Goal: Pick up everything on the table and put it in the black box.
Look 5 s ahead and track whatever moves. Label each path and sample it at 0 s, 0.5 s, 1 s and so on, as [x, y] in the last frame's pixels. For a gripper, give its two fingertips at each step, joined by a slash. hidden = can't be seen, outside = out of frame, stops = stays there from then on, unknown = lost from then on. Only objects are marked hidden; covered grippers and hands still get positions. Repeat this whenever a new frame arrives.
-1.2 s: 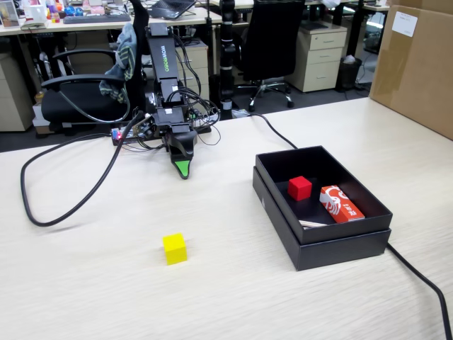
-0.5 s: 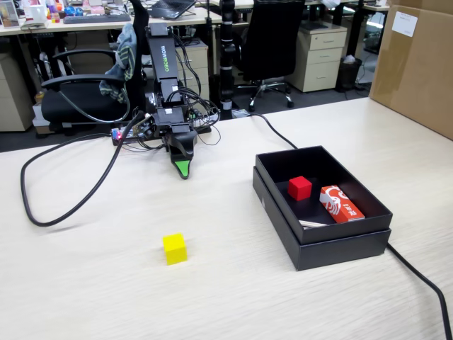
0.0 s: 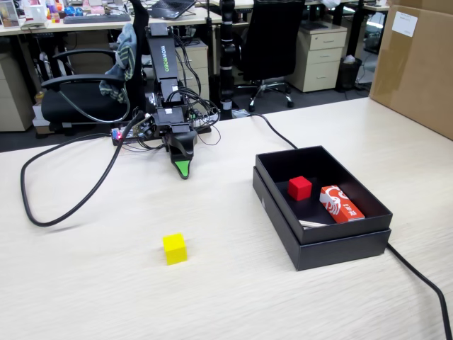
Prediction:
yellow cube: [175, 249] [175, 249] [175, 249] [175, 249] [175, 249] [175, 249] [177, 237] [230, 146] [273, 158] [292, 186] [291, 192]
black robot gripper: [185, 178]/[188, 159] [184, 178]/[188, 159] [181, 172]/[187, 162] [177, 183]/[183, 185] [173, 220]/[176, 229] [171, 244]/[172, 256] [173, 239]/[175, 251] [222, 157]/[236, 154] [265, 167]/[282, 167] [286, 192]/[303, 197] [283, 190]/[305, 193]

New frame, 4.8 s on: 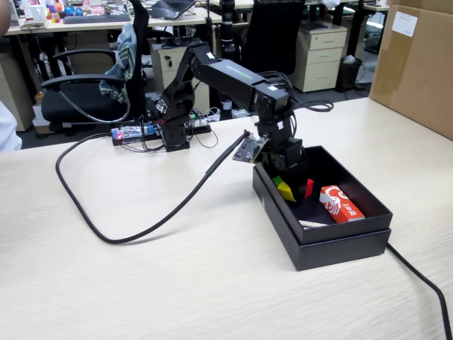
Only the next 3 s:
black robot gripper: [283, 195]/[299, 201] [282, 182]/[314, 181] [243, 166]/[265, 160] [205, 149]/[216, 139] [191, 161]/[196, 144] [188, 178]/[191, 157] [185, 178]/[188, 156]

